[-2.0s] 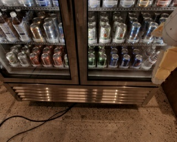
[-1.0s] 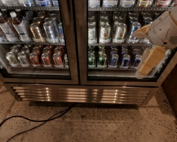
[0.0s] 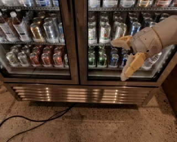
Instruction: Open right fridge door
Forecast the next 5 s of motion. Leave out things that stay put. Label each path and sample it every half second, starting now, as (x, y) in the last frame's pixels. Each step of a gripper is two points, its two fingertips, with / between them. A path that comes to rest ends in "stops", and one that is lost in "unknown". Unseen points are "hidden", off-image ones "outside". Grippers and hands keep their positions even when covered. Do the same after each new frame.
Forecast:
robot gripper: (111, 43)/(123, 80) (109, 43)/(124, 79) (107, 43)/(127, 79) (107, 44)/(124, 78) (108, 44)/(121, 78) (109, 43)/(120, 79) (109, 41)/(122, 81) (108, 40)/(123, 83) (108, 39)/(123, 82) (107, 36)/(122, 81) (108, 30)/(123, 78)

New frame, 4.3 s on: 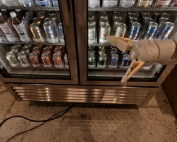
steel-framed glass fridge door: (127, 42) (127, 42) (127, 42) (127, 42) (127, 42) (127, 42) (136, 47) (136, 50) (137, 52) (123, 48) (123, 48)
robot gripper: (107, 38)/(122, 82) (108, 32)/(123, 79) (108, 26)/(123, 76) (108, 23)/(122, 73) (107, 26)/(118, 71) (107, 27)/(114, 69) (107, 27)/(113, 67) (107, 27)/(112, 67) (106, 20)/(111, 63) (104, 19)/(108, 60) (96, 14)/(100, 54)

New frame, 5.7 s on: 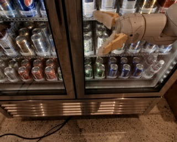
steel-framed glass fridge door: (123, 48) (132, 51) (135, 52) (135, 52) (135, 52) (135, 52) (134, 50) (133, 48) (132, 45) (96, 46) (85, 47)
robot gripper: (94, 14)/(98, 55) (94, 12)/(96, 53) (93, 11)/(94, 52) (93, 11)/(87, 41) (93, 11)/(83, 31) (93, 11)/(85, 26) (91, 12)/(84, 27) (90, 13)/(83, 27) (91, 13)/(84, 27) (84, 23)/(82, 28) (82, 34)/(82, 36)

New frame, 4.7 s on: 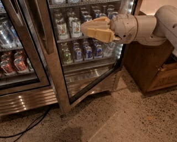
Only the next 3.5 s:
steel-framed glass fridge door: (85, 47) (85, 47) (85, 47) (85, 47) (85, 47) (94, 47) (119, 47) (144, 48)
robot gripper: (82, 26)/(82, 28) (82, 37)/(82, 39) (83, 49)/(83, 51) (81, 68)/(81, 69) (75, 76)/(75, 78) (70, 80)/(70, 82) stops

